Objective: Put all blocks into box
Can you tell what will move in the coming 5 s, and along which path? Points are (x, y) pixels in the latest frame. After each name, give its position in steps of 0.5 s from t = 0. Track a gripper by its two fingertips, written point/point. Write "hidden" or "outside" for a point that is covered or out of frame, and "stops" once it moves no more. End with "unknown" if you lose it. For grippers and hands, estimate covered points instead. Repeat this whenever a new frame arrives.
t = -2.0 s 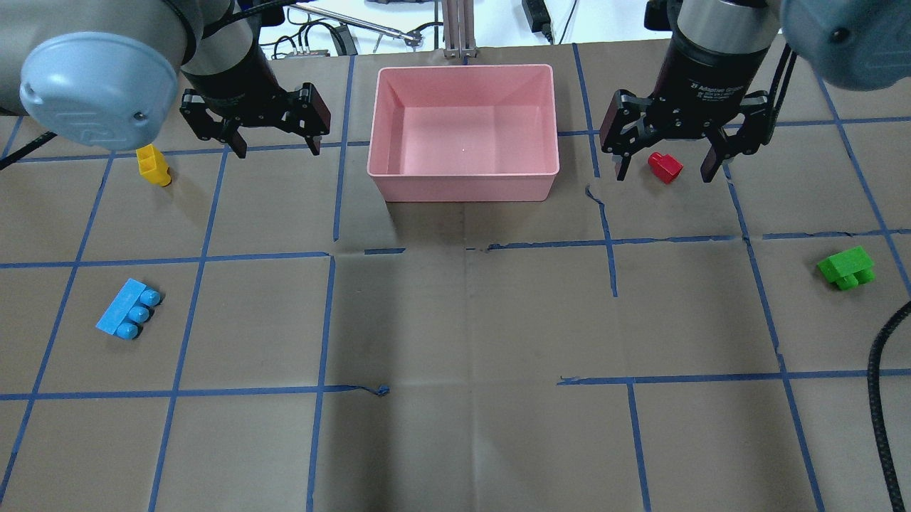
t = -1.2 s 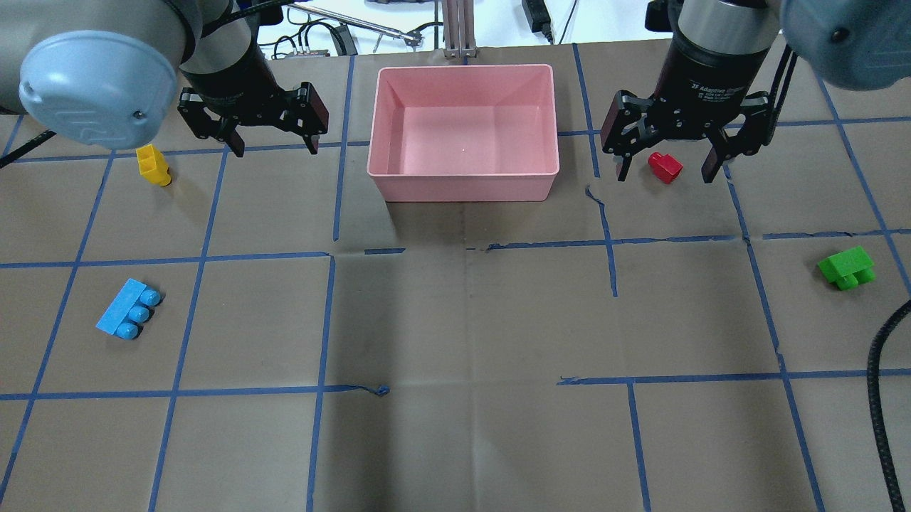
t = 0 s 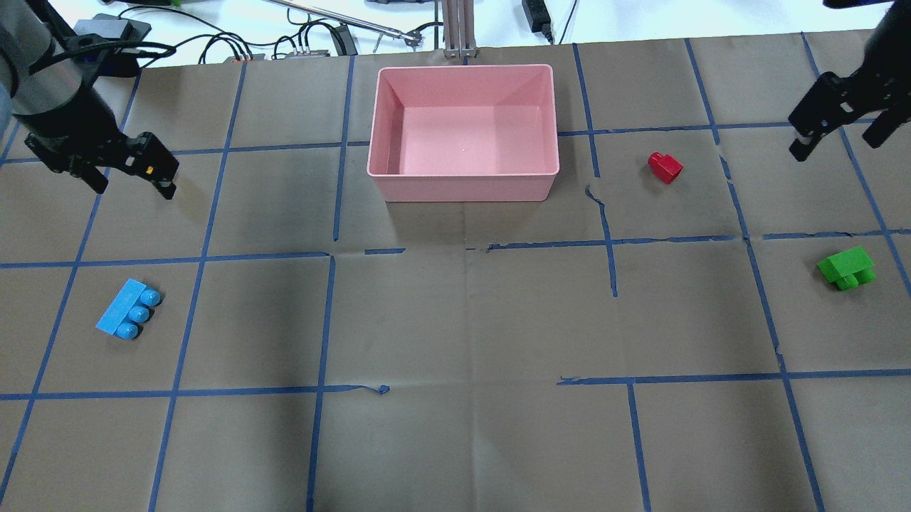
blue block: (128, 309) (128, 309) (128, 309) (128, 309) (122, 304) (137, 259) (208, 238) stops
green block: (845, 267) (845, 267) (845, 267) (845, 267) (845, 267) (847, 267) (851, 265) (870, 236) (867, 232) (852, 247) (844, 259)
robot's left gripper: (108, 188)/(171, 192) (64, 231)/(113, 245) (98, 284)/(136, 304) (115, 300)/(149, 319) (119, 301)/(145, 314) (106, 264)/(131, 271) (182, 160)/(187, 160) (249, 110)/(253, 110) (234, 114)/(278, 117) (227, 135)/(285, 141) (203, 165)/(268, 172)
robot's right gripper: (799, 155)/(868, 142) outside (891, 218)/outside (842, 260)/(882, 242) (836, 267)/(877, 252) (835, 281)/(875, 268) (843, 280)/(874, 270) (864, 250)/(898, 239) (859, 247)/(893, 236) (841, 259)/(873, 248) (841, 251)/(885, 237)

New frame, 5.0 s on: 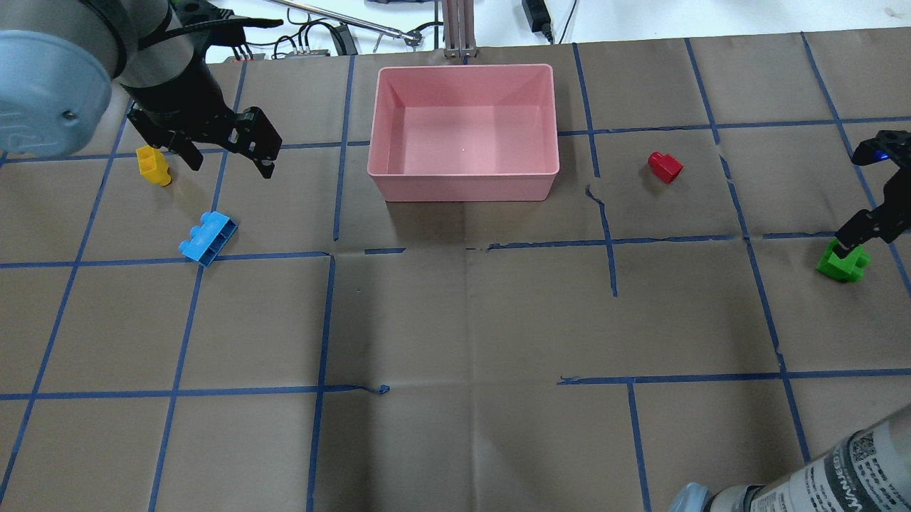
robot's left gripper: (203, 165)/(268, 172) (193, 176)/(260, 183) (189, 175)/(257, 183) (176, 174)/(244, 179) stops
robot's right gripper: (841, 251)/(885, 237) (846, 195)/(901, 179) (782, 151)/(852, 140) (678, 140)/(757, 135) (634, 139)/(714, 137) (618, 146)/(699, 142) (617, 149)/(697, 144) stops

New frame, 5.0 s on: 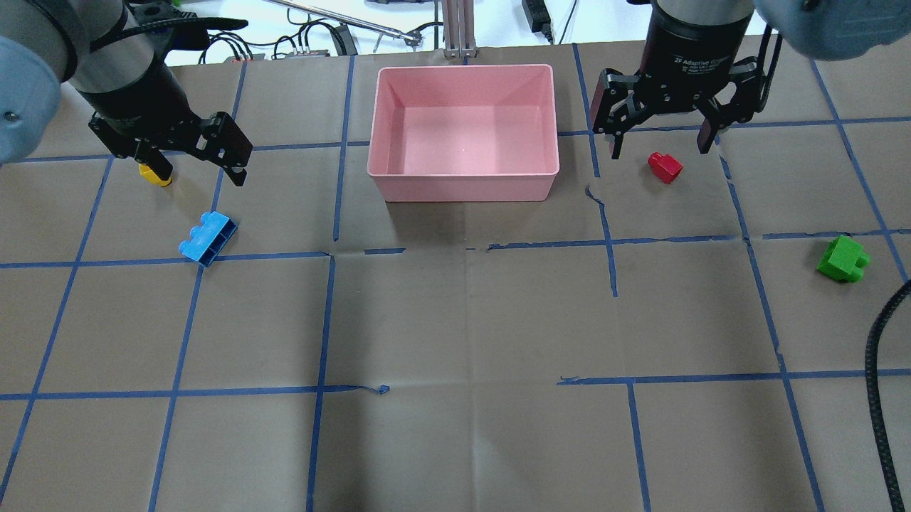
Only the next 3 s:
robot's left gripper: (172, 175)/(240, 179) (158, 173)/(227, 180) (148, 162)/(209, 176) (139, 177)/(184, 199) (167, 209)/(202, 233) (187, 221)/(216, 243) (195, 224)/(213, 237)

